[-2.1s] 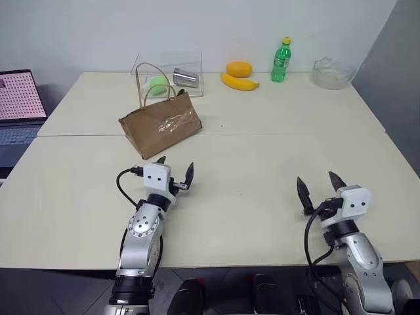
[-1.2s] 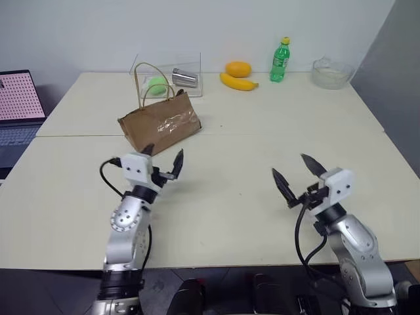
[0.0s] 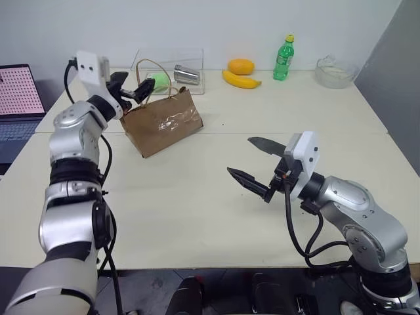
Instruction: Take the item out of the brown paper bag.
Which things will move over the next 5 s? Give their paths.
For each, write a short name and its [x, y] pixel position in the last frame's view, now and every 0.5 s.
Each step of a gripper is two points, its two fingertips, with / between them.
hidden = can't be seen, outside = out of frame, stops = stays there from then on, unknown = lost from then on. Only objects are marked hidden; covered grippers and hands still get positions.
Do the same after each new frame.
brown paper bag: [161, 124] [156, 123] [158, 123] [156, 123] [156, 123] [156, 123] [165, 123] [199, 120] [210, 121] [211, 127] [211, 133]
left gripper: [128, 72]/[154, 79] [108, 53]/[133, 59] [124, 94]/[146, 109] [128, 75]/[153, 86] [134, 62]/[157, 73] [143, 65]/[153, 71] [163, 62]/[166, 66] [202, 47]/[204, 52] [221, 52]/[223, 57] [221, 59]/[223, 64] [224, 73]/[226, 77]
right gripper: [227, 167]/[247, 138] [230, 165]/[251, 136] [226, 167]/[248, 138] [222, 167]/[243, 137] [221, 169]/[242, 138] [222, 169]/[243, 139] [226, 176]/[247, 146] [235, 187]/[256, 156] [248, 171]/[275, 145] [251, 169]/[279, 144] [251, 172]/[279, 146]

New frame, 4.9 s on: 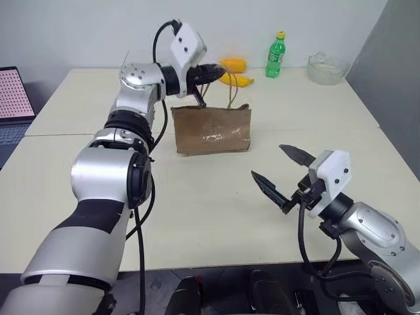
brown paper bag: [212, 129] [211, 132] [210, 132] [207, 132] [207, 132] [207, 134] [207, 142] [212, 155] [219, 165] stops
left gripper: [224, 67]/[226, 71] [214, 68]/[222, 82] [202, 63]/[218, 89] [166, 81]/[184, 102] [160, 142]/[185, 158] [167, 154]/[191, 170] [176, 176]/[196, 198] [182, 175]/[195, 205] [193, 175]/[199, 210] [208, 183]/[211, 213] [223, 190]/[223, 215]
right gripper: [251, 171]/[279, 146] [248, 174]/[275, 148] [244, 177]/[270, 150] [241, 167]/[263, 142] [247, 96]/[249, 93] [231, 102]/[233, 99] [226, 143]/[228, 137] [231, 178]/[235, 161] [239, 221]/[243, 198] [242, 225]/[248, 202] [246, 228]/[253, 206]

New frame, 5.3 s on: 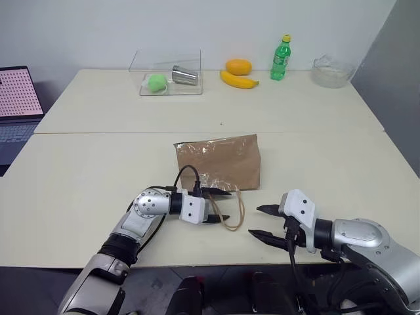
brown paper bag: [219, 166] [218, 161] [218, 159] [222, 155] [221, 147] [218, 145] [217, 147] [216, 151] [216, 153] [214, 151] [213, 149]
left gripper: [232, 194]/[230, 217] [237, 179]/[236, 184] [237, 171]/[237, 175] [233, 137]/[233, 141] [224, 81]/[226, 84] [226, 76]/[227, 79] [238, 94]/[237, 99] [226, 88]/[227, 93] stops
right gripper: [248, 230]/[256, 208] [239, 234]/[246, 211] [222, 230]/[229, 209] [224, 215]/[227, 207] [227, 207]/[229, 205] [227, 206]/[231, 199] [230, 211]/[239, 181] [213, 176]/[222, 149] [205, 166]/[212, 141] [205, 163]/[212, 141] [207, 161]/[214, 141]

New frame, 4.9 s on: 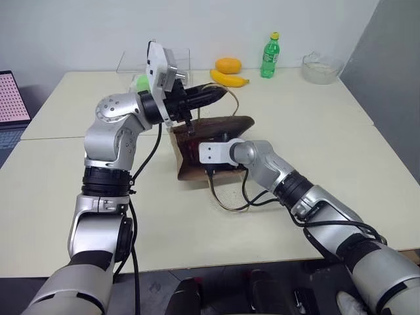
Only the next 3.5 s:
brown paper bag: [212, 149] [211, 155] [209, 159] [208, 154] [206, 155] [207, 154] [208, 153] [209, 150]
red ketchup bottle: [213, 152] [213, 154] [210, 145] [219, 111] [306, 155] [306, 158] stops
left gripper: [225, 88]/[226, 92] [220, 86]/[221, 90] [216, 83]/[218, 86] [219, 85]/[220, 88] [221, 91]/[222, 95] [219, 95]/[221, 100] [195, 91]/[204, 99] [140, 73]/[165, 89]
right gripper: [206, 161]/[213, 141] [210, 165]/[218, 143] [211, 163]/[220, 138] [222, 143]/[235, 113] [306, 169]/[316, 148] [277, 169]/[293, 142] [257, 166]/[278, 137] [253, 158]/[276, 133]

